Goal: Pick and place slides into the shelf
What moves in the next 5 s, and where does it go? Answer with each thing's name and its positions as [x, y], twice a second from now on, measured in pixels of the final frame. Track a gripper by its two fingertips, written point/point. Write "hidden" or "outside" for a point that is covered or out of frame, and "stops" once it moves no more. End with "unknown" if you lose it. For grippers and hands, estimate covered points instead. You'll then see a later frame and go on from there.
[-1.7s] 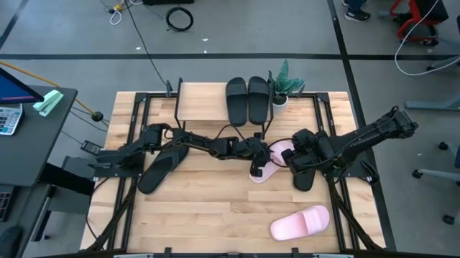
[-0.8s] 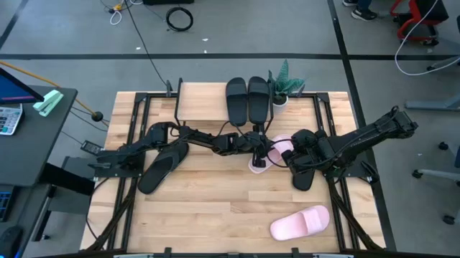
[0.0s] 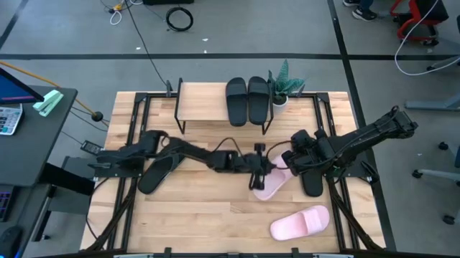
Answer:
pink slide: [277, 176] [243, 162] [198, 119] [193, 101] [201, 97] [202, 95] [201, 96] stops
robot's left gripper: [276, 167]/[276, 167] [241, 154]/[241, 154] [195, 108]/[195, 108] [186, 92]/[186, 92] [201, 92]/[201, 93] [204, 91]/[204, 91] [196, 86]/[196, 86] [191, 88]/[192, 91] [198, 94]/[200, 98] [217, 116]/[217, 116] [224, 119]/[224, 119]
robot's right gripper: [296, 142]/[296, 141] [294, 148]/[295, 147] [294, 149]/[294, 149] [294, 149]/[294, 149] [294, 149]/[294, 149] [292, 150]/[292, 150] [292, 150]/[292, 150] [289, 155]/[289, 154] stops

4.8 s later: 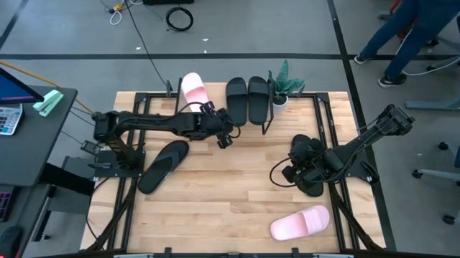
robot's left gripper: [225, 120]/[225, 120] [217, 119]/[217, 119] [200, 121]/[200, 121] [191, 122]/[191, 122] [192, 131]/[192, 132] [196, 154]/[196, 155] [188, 147]/[188, 148] [184, 146]/[184, 147] stops
robot's right gripper: [289, 154]/[289, 154] [288, 154]/[288, 154] [287, 155]/[287, 155] [287, 155]/[287, 155] [285, 156]/[285, 156] [268, 181]/[268, 181] [273, 186]/[273, 186] [280, 213]/[280, 212] [287, 218]/[288, 215] [302, 219]/[307, 212] [302, 220]/[307, 213]

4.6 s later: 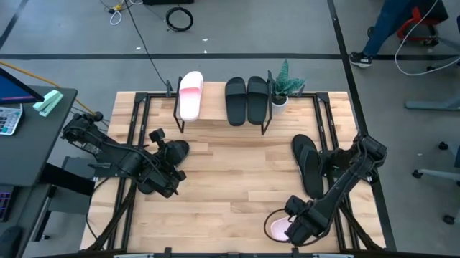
pink slide: [300, 223] [301, 222] [306, 222] [313, 223] [295, 207] [260, 180] [231, 151] [223, 114] [218, 97] stops
robot's left gripper: [184, 146]/[184, 147] [184, 146]/[184, 147] [184, 146]/[184, 147] [185, 146]/[185, 147] [185, 146]/[185, 147] [186, 145]/[187, 146] [186, 140]/[187, 141] stops
robot's right gripper: [304, 219]/[309, 212] [303, 218]/[308, 211] [311, 209]/[316, 202] [319, 211]/[324, 206] [312, 208]/[313, 207] [264, 188]/[264, 187] [227, 131]/[227, 130] [218, 88]/[219, 88] [216, 83]/[216, 82] [216, 88]/[216, 86] [214, 84]/[216, 76]

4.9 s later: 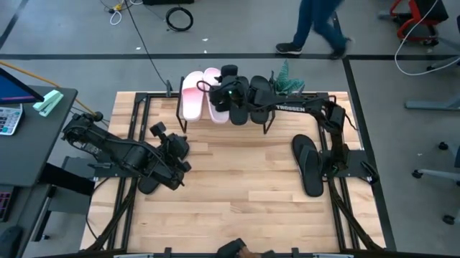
robot's left gripper: [186, 137]/[187, 138] [186, 138]/[187, 139] [186, 141]/[187, 142] [180, 169]/[180, 169] [181, 182]/[181, 182] [180, 179]/[181, 179] [165, 164]/[166, 165] [180, 175]/[180, 175] [179, 170]/[179, 171] [177, 171]/[180, 174] [181, 174]/[183, 177]
robot's right gripper: [214, 85]/[216, 77] [219, 92]/[220, 83] [220, 100]/[221, 91] [270, 160]/[273, 152] [282, 177]/[287, 171] [284, 174]/[288, 168] stops

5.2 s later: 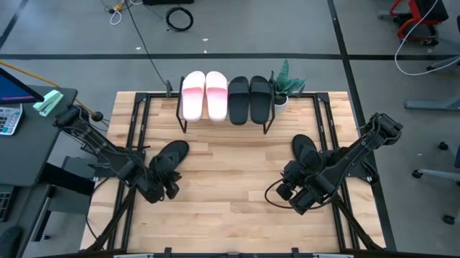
black flip-flop: [163, 166] [163, 166] [163, 166] [163, 166] [163, 166] [183, 161] [194, 151] [201, 146] [201, 146] [200, 147] [201, 142]
robot's left gripper: [180, 175]/[182, 178] [169, 170]/[172, 174] [166, 168]/[171, 173] [167, 168]/[172, 172] [169, 169]/[173, 172] [191, 160]/[191, 161] [204, 148]/[204, 148] [209, 136]/[213, 139] [212, 157]/[215, 161] [200, 167]/[200, 168] [199, 163]/[199, 163]

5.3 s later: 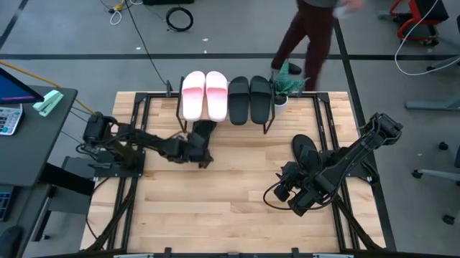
black flip-flop: [308, 165] [308, 165] [308, 165] [308, 165] [308, 165] [308, 165] [308, 165] [308, 165] [308, 165] [303, 166] [278, 171]
robot's left gripper: [199, 149]/[200, 150] [204, 143]/[204, 143] [208, 141]/[208, 141] [214, 139]/[214, 139] [214, 137]/[215, 137] [216, 134]/[216, 134] [220, 149]/[220, 149] [227, 161]/[228, 162] [231, 169]/[232, 170] [234, 173]/[234, 174] [234, 173]/[234, 173]
robot's right gripper: [276, 173]/[281, 167] [276, 173]/[281, 167] [276, 173]/[281, 167] [276, 173]/[281, 167] [276, 172]/[281, 166] [275, 170]/[280, 165] [275, 170]/[280, 165] [278, 179]/[283, 174] [297, 176]/[303, 172] [299, 166]/[305, 163] [295, 169]/[296, 169]

